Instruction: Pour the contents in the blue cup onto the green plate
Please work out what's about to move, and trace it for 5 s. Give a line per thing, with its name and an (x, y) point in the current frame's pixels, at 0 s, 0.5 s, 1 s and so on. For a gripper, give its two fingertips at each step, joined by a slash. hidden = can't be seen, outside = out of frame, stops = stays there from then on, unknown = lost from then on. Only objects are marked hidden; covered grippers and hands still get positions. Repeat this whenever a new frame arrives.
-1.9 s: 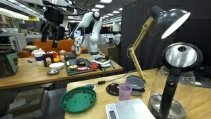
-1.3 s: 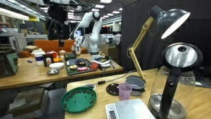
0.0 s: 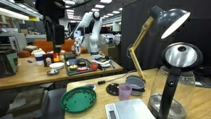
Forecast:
black robot gripper: (57, 52)/(52, 43) (78, 48)/(72, 41) (88, 64)/(84, 55) (98, 69)/(94, 60) (98, 70)/(95, 61) (101, 91)/(99, 79) (104, 110)/(104, 96) outside outside outside outside

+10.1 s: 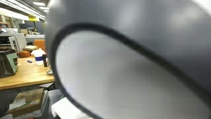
translucent blue cup: hidden (91, 113) (96, 106) (98, 105) (98, 105) (98, 107) (96, 106) (92, 104) (90, 110) (84, 107) (82, 99)
black robot gripper: outside (85, 118)/(98, 107) (88, 110)/(102, 100) (90, 108)/(104, 98) (90, 108)/(104, 98) (89, 109)/(105, 100) (86, 106)/(104, 100) (83, 99)/(101, 99) (81, 105)/(99, 104) (74, 101)/(92, 101) (73, 92)/(91, 94)

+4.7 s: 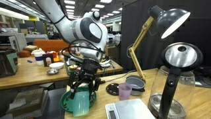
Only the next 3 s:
translucent blue cup: (81, 104) (83, 96) (82, 94) (81, 93) (80, 92) (76, 91) (75, 90)
black robot gripper: (72, 98)/(89, 99) (74, 90)/(92, 91) (74, 87)/(91, 91) (74, 85)/(90, 92) (74, 83)/(88, 93) (71, 82)/(84, 92) (71, 81)/(83, 92)

